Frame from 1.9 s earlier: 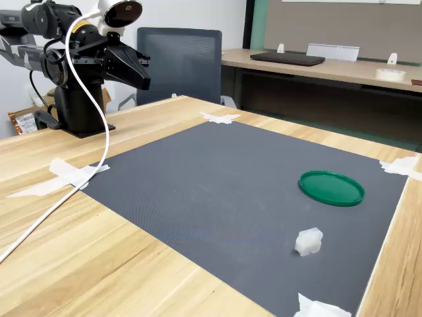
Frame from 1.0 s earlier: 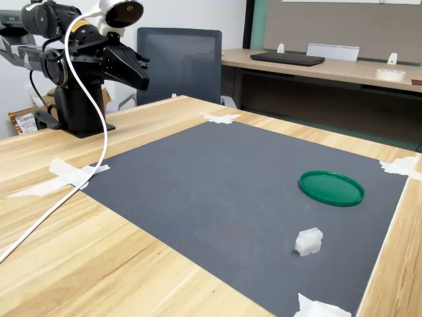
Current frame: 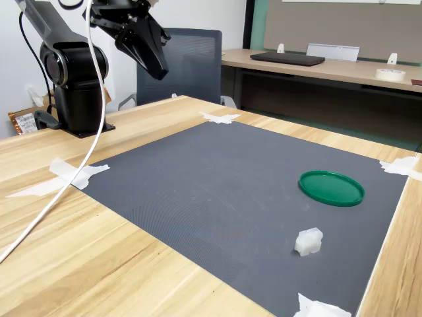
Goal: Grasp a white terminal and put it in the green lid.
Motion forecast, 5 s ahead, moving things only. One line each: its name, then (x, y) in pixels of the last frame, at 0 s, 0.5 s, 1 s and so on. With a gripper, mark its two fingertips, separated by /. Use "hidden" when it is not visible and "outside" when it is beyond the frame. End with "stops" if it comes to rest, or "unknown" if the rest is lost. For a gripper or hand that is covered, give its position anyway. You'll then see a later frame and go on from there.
gripper: (163, 76)/(163, 76) (171, 85)/(171, 85) (192, 102)/(191, 101) (204, 125)/(193, 126) (218, 128)/(209, 127) (232, 125)/(234, 128) (261, 141)/(272, 148) (289, 158)/(318, 170) (290, 188)/(317, 206) (297, 198)/(322, 220) (295, 218)/(319, 243)

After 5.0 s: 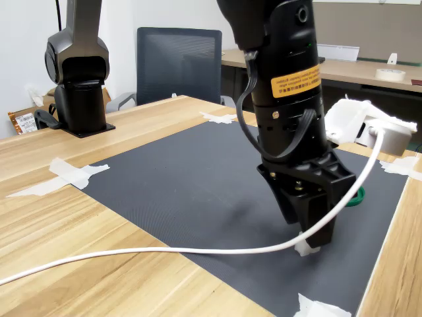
white terminal: (309, 242) hidden hidden (314, 198) (310, 121) (314, 107) (322, 140) (321, 163) (320, 169) (319, 175) (319, 177)
gripper: (295, 218)/(319, 243) (290, 232)/(312, 259) (297, 240)/(303, 248) (304, 221)/(309, 226) (309, 111)/(313, 113) (302, 103)/(307, 104) (319, 145)/(323, 147) (330, 163)/(335, 165) (317, 172)/(322, 176) (310, 165)/(326, 178) (300, 99)/(313, 105)

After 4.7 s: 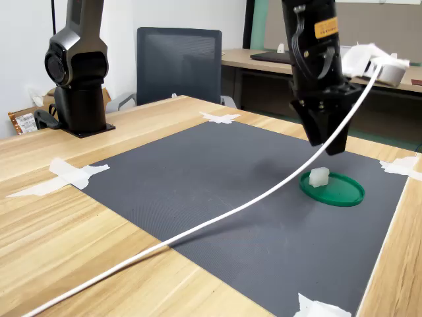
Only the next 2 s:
gripper: (319, 142)/(336, 152) (284, 84)/(292, 86) (263, 21)/(263, 21) outside (167, 47)/(167, 47)

